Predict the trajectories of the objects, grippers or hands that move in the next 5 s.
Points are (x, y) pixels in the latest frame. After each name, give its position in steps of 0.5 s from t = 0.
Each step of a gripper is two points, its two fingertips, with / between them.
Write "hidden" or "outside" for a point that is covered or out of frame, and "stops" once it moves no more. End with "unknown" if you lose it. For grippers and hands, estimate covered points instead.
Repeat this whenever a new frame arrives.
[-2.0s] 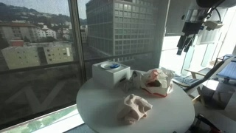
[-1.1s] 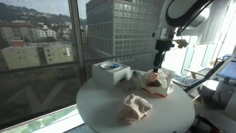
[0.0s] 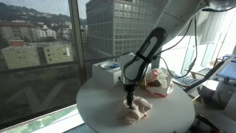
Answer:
pink cloth: (134, 109) (133, 108) (132, 106) (134, 103) (137, 93) (142, 78) (148, 70) (151, 69) (153, 71) (154, 74) (156, 80)
gripper: (132, 101)/(131, 109) (130, 104)/(129, 109) (126, 98)/(126, 99) (128, 95)/(128, 95) (134, 78)/(134, 78) (143, 61)/(142, 61) (151, 47)/(150, 48) (154, 45)/(154, 46) (157, 44)/(156, 45) (153, 58)/(152, 59) (157, 75)/(156, 75)

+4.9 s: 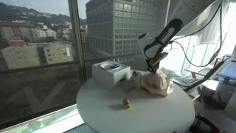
grey cloth: (131, 82) (131, 82) (131, 82) (131, 82) (131, 82) (131, 82) (131, 82) (132, 82) (132, 81) (133, 77) (147, 66)
gripper: (156, 73)/(155, 74) (152, 76)/(151, 76) (154, 74)/(149, 77) (140, 64)/(132, 70) (129, 69)/(124, 75) (129, 80)/(125, 86) (132, 86)/(127, 91) (129, 88)/(127, 90) (130, 83)/(129, 83) (135, 67)/(134, 67) (147, 51)/(146, 51)

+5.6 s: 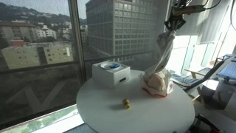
grey cloth: (163, 54) (167, 61) (157, 61) (155, 72) (155, 78) (156, 81) (157, 84) (157, 84) (156, 86) (154, 90) (152, 93)
gripper: (172, 35)/(171, 35) (170, 44)/(169, 44) (159, 43)/(159, 43) (155, 60)/(154, 60) (161, 69)/(160, 70) (157, 71)/(156, 72) (158, 84)/(157, 84) (160, 79)/(157, 81) (158, 65)/(150, 70) (139, 73)/(131, 77) (137, 80)/(130, 84)

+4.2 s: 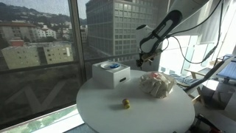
pink cloth: (155, 83) (155, 83) (155, 83) (155, 83) (155, 84) (153, 84) (149, 85) (144, 88) stops
grey cloth: (156, 87) (153, 92) (152, 93) (152, 93) (152, 94) (151, 95) (150, 96) (148, 99) stops
white and red plastic bag: (157, 85) (157, 85) (157, 85) (157, 85) (157, 85) (155, 86) (151, 86) (145, 88) stops
gripper: (150, 65)/(142, 69) (136, 77)/(128, 81) (139, 81)/(131, 85) (142, 82)/(135, 86) (143, 83)/(136, 87) (141, 89)/(137, 90) (135, 92)/(134, 92) (130, 97)/(129, 97) (135, 89)/(130, 90) (145, 83)/(137, 84) (154, 89)/(146, 92)

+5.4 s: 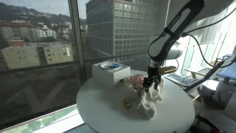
grey cloth: (148, 100) (148, 100) (148, 101) (148, 99) (148, 95) (150, 88) (150, 88) (151, 89) stops
gripper: (155, 89)/(147, 93) (154, 100)/(145, 103) (150, 111)/(142, 114) (146, 113)/(143, 114) (146, 99)/(145, 99) (147, 81)/(146, 82) (144, 79)/(143, 79) (144, 85)/(143, 85) (143, 87)/(141, 87) (152, 82)/(144, 83) (157, 82)/(147, 84)

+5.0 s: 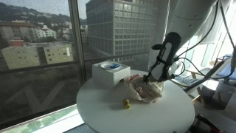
small yellow can: (126, 104) (126, 104) (126, 104) (125, 104) (123, 105) (124, 103) (127, 96) (132, 92) (136, 88) (139, 85) (139, 86)
gripper: (157, 82)/(147, 84) (153, 92)/(143, 97) (135, 104)/(124, 109) (129, 101)/(118, 103) (128, 106)/(119, 109) (124, 107)/(120, 108) (129, 95)/(125, 95) (138, 81)/(134, 81) (140, 85)/(135, 85) (143, 86)/(137, 86) (147, 84)/(137, 84)

